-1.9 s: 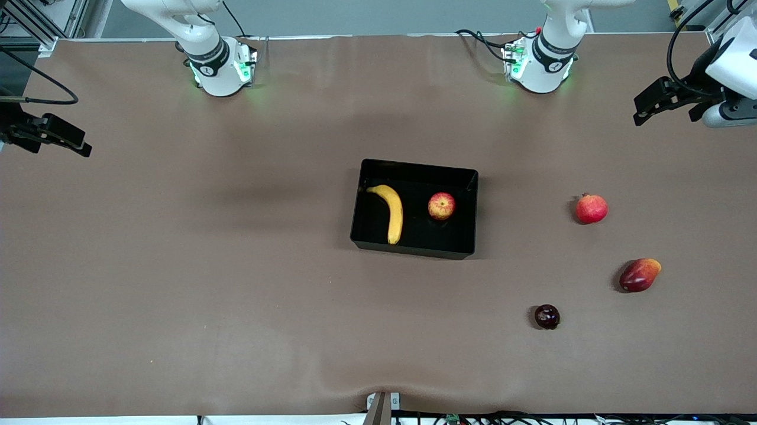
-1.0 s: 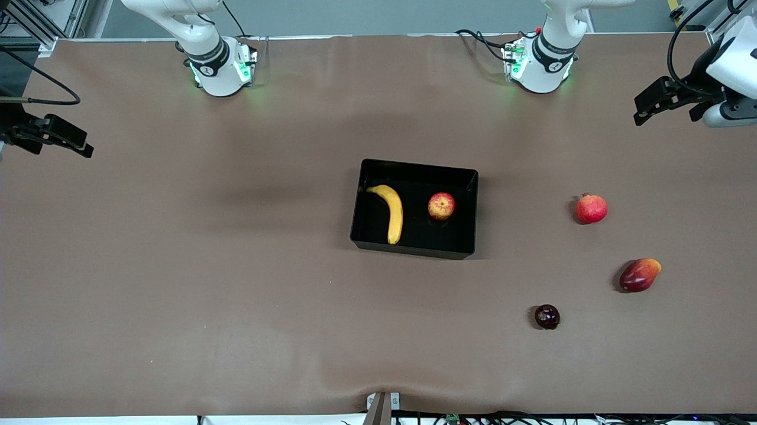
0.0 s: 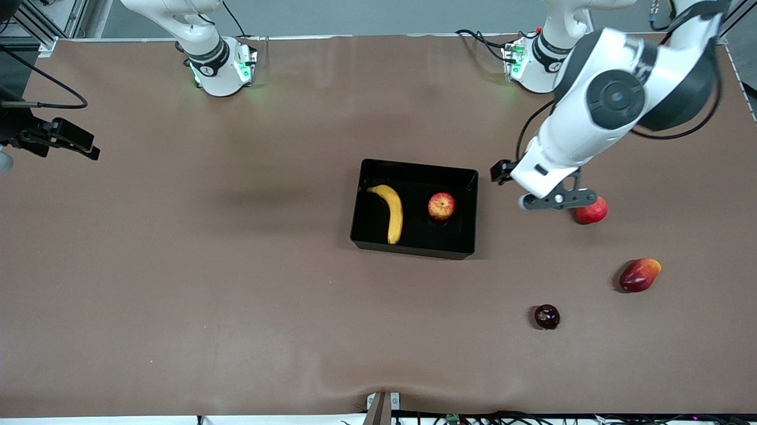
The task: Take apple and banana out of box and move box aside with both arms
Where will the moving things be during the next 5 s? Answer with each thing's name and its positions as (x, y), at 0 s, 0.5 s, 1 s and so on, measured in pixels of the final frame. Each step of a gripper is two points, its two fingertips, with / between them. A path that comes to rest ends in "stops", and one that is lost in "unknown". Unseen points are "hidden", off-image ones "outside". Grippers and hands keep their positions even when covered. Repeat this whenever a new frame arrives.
red-yellow apple: (441, 207) (441, 207) hidden hidden hidden hidden hidden hidden (536, 226) (566, 237) (566, 246)
robot's left gripper: (500, 181)/(541, 178) (460, 197)/(495, 187) (430, 207)/(459, 193) (428, 210)/(455, 194) (429, 216)/(455, 200) (429, 219)/(450, 205) (436, 220)/(459, 205) (483, 229)/(512, 219) (524, 237)/(554, 230) (555, 244)/(585, 242) (557, 253)/(585, 251)
robot's right gripper: (49, 153)/(96, 155) (49, 153)/(96, 155) (49, 153)/(96, 156) (48, 153)/(95, 156) (47, 153)/(94, 156) (47, 153)/(94, 156) (48, 153)/(94, 156) (47, 153)/(94, 156) (47, 153)/(94, 156) (77, 161)/(124, 161) (86, 166)/(133, 165)

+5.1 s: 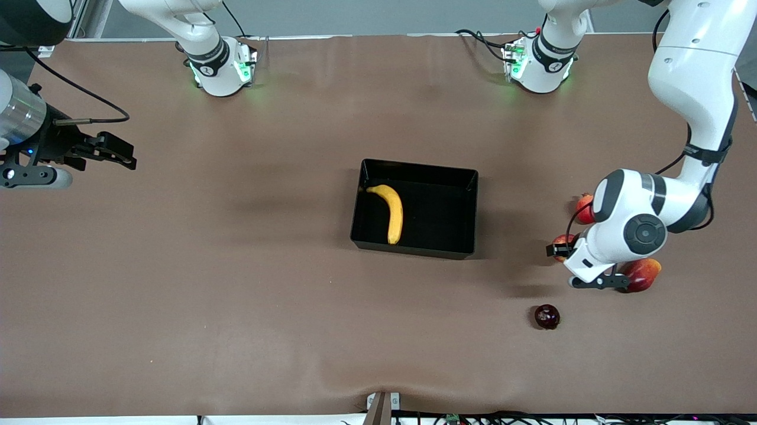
yellow banana: (388, 212) (388, 212) (388, 212) (388, 212) (388, 212) (388, 213) (388, 213) (387, 214) (390, 215) (420, 219) (450, 223)
robot's left gripper: (554, 253)/(581, 251) (547, 252)/(573, 251) (539, 254)/(571, 251) (518, 237)/(554, 234) (457, 218)/(492, 214) (396, 212)/(429, 214) (382, 218)/(412, 219) (381, 219)/(406, 220) (386, 223)/(398, 223) (389, 223)/(403, 224) (414, 221)/(430, 221)
robot's right gripper: (86, 166)/(133, 165) (82, 166)/(129, 166) (83, 167)/(130, 167) (84, 168)/(130, 168) (86, 171)/(132, 172) (91, 173)/(136, 177) (102, 178)/(145, 184) (106, 180)/(148, 186) (109, 181)/(152, 186) (109, 181)/(152, 186) (115, 185)/(158, 190)

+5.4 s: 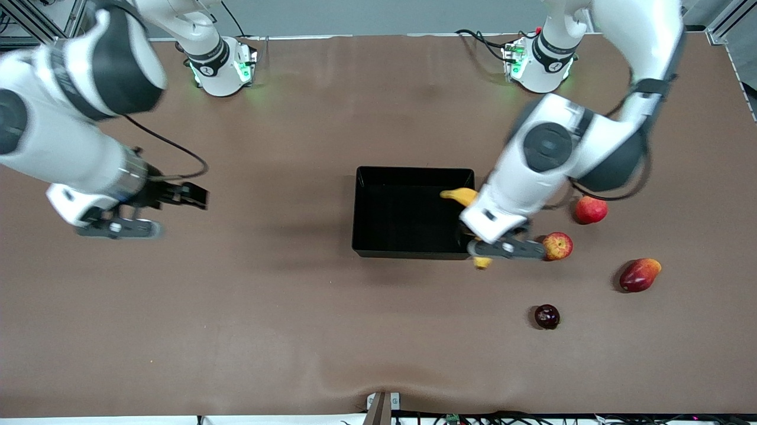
yellow banana: (472, 226) (528, 241) (584, 256) (606, 274) (597, 285) stops
black rectangular box: (415, 212) (415, 212) (415, 212) (415, 212) (415, 212) (415, 212) (415, 212) (415, 213) (408, 221) (366, 239) (299, 245)
robot's left gripper: (476, 237)/(493, 238) (564, 257)/(581, 261) (593, 265)/(608, 271) (604, 285)/(617, 293) (591, 295)/(603, 302) (590, 298)/(619, 314) (636, 277)/(678, 291) (675, 214)/(727, 219) (679, 174)/(733, 172) (696, 152)/(754, 149) (678, 121)/(734, 116)
robot's right gripper: (162, 205)/(204, 205) (234, 221)/(273, 223) (271, 221)/(308, 223) (289, 234)/(324, 236) (314, 224)/(348, 223) (332, 211)/(364, 208) (339, 215)/(370, 212) (352, 218)/(366, 218) (353, 226)/(354, 226) (303, 237)/(304, 237) (236, 241)/(237, 242)

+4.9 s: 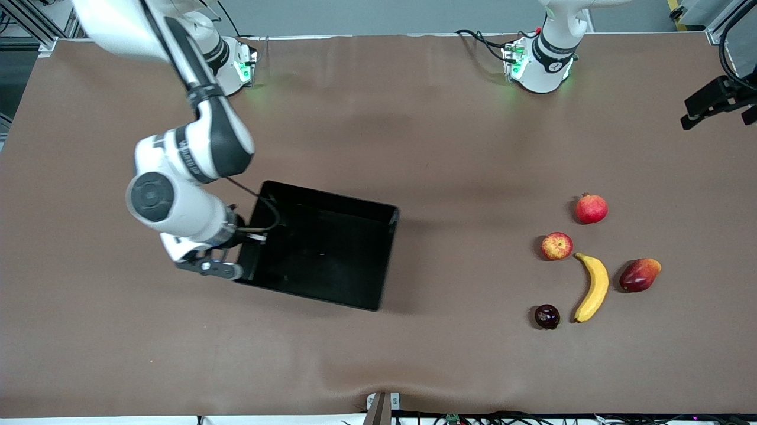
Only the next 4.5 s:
black rectangular box: (317, 246) (247, 242) (181, 242) (160, 245) stops
robot's right gripper: (252, 242)/(253, 242) (192, 240)/(193, 240) (125, 246)/(126, 246) (103, 246)/(103, 246) (110, 249)/(112, 249) (88, 258)/(111, 258) (80, 256)/(116, 251) (80, 212)/(122, 210) (59, 161)/(105, 161) (47, 139)/(93, 142)

